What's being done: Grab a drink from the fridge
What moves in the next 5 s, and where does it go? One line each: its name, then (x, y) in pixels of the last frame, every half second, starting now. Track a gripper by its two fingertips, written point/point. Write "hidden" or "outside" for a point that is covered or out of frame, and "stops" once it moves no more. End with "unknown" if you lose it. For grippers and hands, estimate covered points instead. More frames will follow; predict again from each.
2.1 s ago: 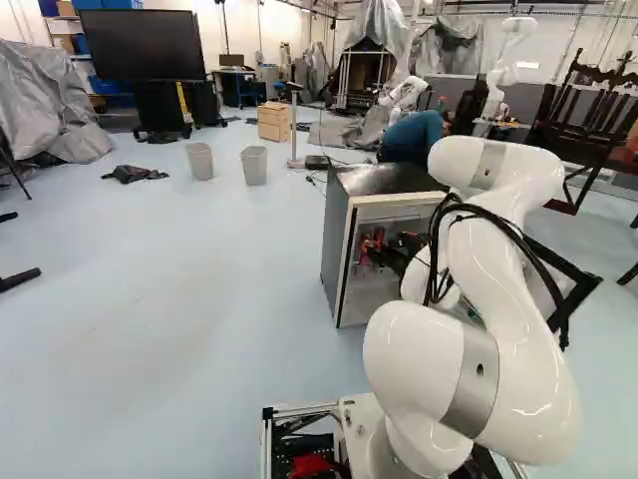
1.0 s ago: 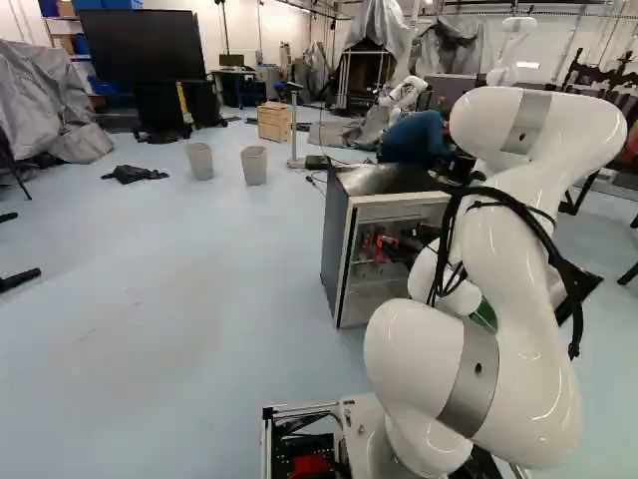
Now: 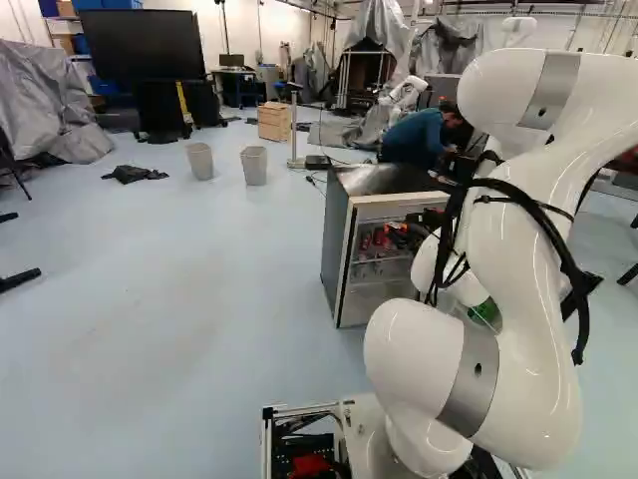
red soda can: (390, 236) (395, 228) (399, 219) (402, 210) (403, 201) (405, 196) (405, 190) (403, 188) (398, 183) (395, 181) (393, 181)
robot's right gripper: (386, 225)/(397, 225) (390, 216)/(402, 216) (392, 207)/(404, 207) (394, 198)/(407, 197) (396, 190)/(409, 189) (398, 184)/(411, 182) (398, 179)/(411, 177) (395, 177)/(408, 174) (391, 173)/(403, 170) (387, 170)/(399, 166) (386, 169)/(398, 167)

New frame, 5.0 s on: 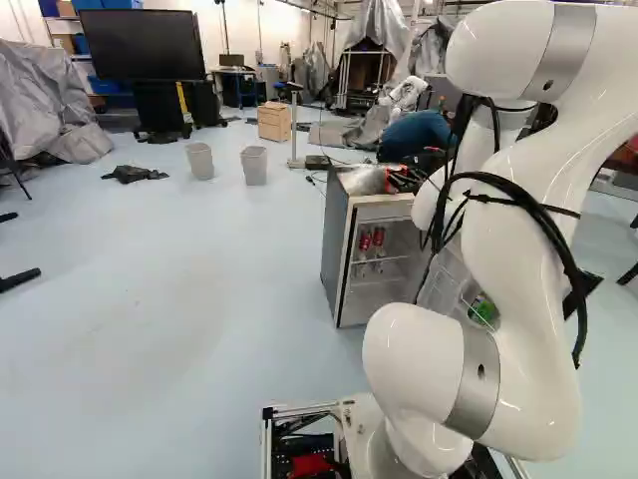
robot's right gripper: (386, 169)/(398, 167) (386, 168)/(398, 167) (386, 169)/(398, 168) (380, 172)/(409, 169) (387, 173)/(422, 171) (411, 179)/(449, 179) (437, 191)/(479, 194) (462, 203)/(507, 211) (482, 211)/(530, 225) (502, 206)/(550, 226) (512, 206)/(556, 231)

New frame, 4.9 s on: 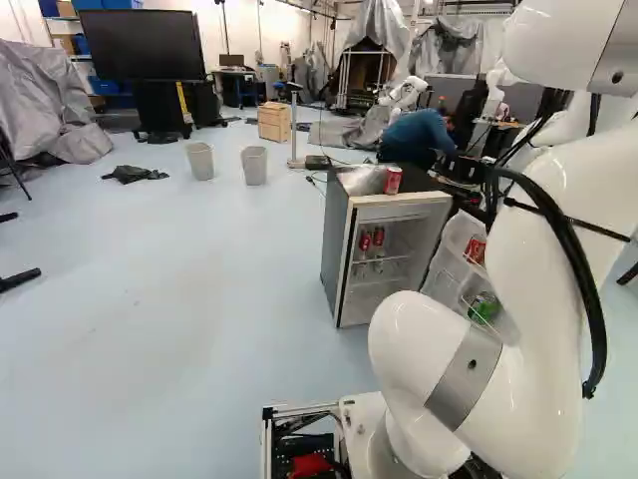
black mini fridge door: (495, 294) (495, 294) (495, 294) (495, 294) (495, 294) (495, 294) (495, 294) (494, 294) (488, 296) (481, 297) (472, 297)
robot's right gripper: (512, 205)/(557, 230) (509, 206)/(550, 235) (507, 207)/(545, 238) (510, 212)/(546, 243) (519, 215)/(555, 246) (517, 219)/(553, 250) (516, 222)/(552, 254) (513, 224)/(549, 257) (506, 225)/(542, 258) (498, 225)/(535, 258) (491, 226)/(527, 259)

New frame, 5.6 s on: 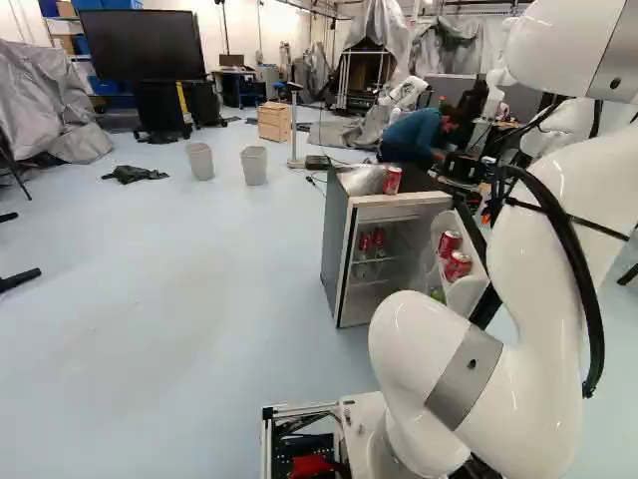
black mini fridge door: (462, 298) (450, 298) (438, 297) (428, 295) (418, 293) (410, 290) (404, 285) (400, 281) stops
robot's right gripper: (482, 226)/(518, 259) (474, 227)/(511, 260) (466, 227)/(502, 260) (456, 228)/(494, 260) (447, 228)/(484, 261) (434, 227)/(472, 258) (419, 224)/(457, 253) (410, 225)/(448, 252) (421, 233)/(464, 261) (433, 247)/(483, 268) (427, 255)/(477, 265)

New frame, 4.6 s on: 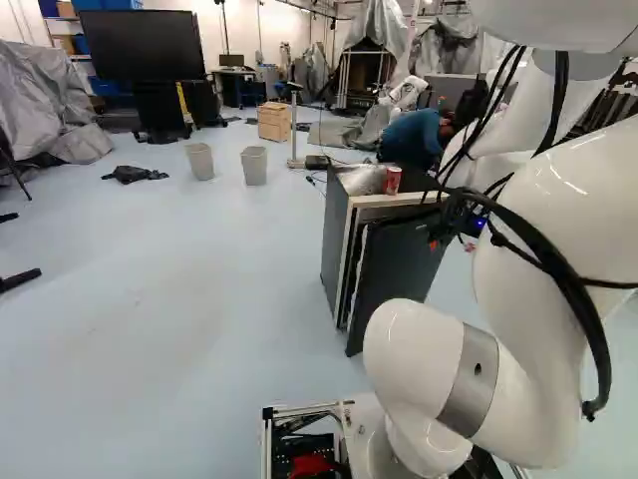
black mini fridge door: (398, 278) (398, 278) (398, 278) (398, 278) (398, 278) (397, 277) (396, 275) (394, 273) (393, 270) stops
robot's right gripper: (434, 249)/(484, 269) (424, 255)/(473, 263) (412, 255)/(456, 252) (399, 250)/(437, 241) (388, 242)/(421, 229) (387, 242)/(421, 228) (385, 240)/(418, 226) (382, 237)/(414, 223) (381, 234)/(413, 222) (377, 231)/(408, 218) (377, 231)/(408, 219)

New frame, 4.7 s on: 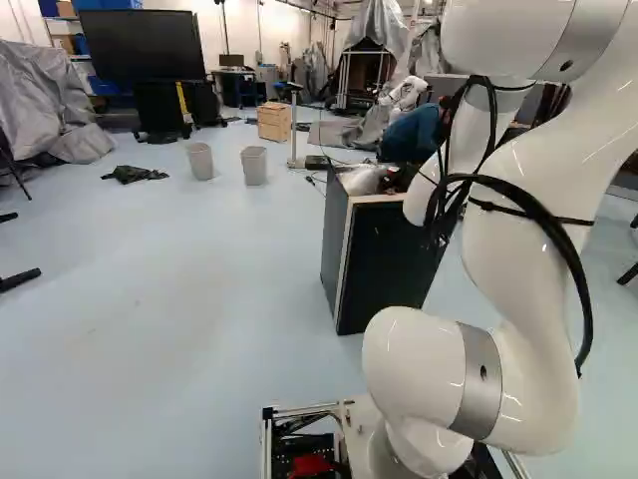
robot's right gripper: (376, 230)/(407, 217) (377, 233)/(410, 221) (381, 229)/(417, 224) (381, 227)/(416, 222) (380, 225)/(415, 220) (378, 223)/(413, 218) (380, 227)/(416, 222) (379, 221)/(416, 217) (374, 205)/(413, 202) (374, 181)/(412, 180) (373, 174)/(410, 173)

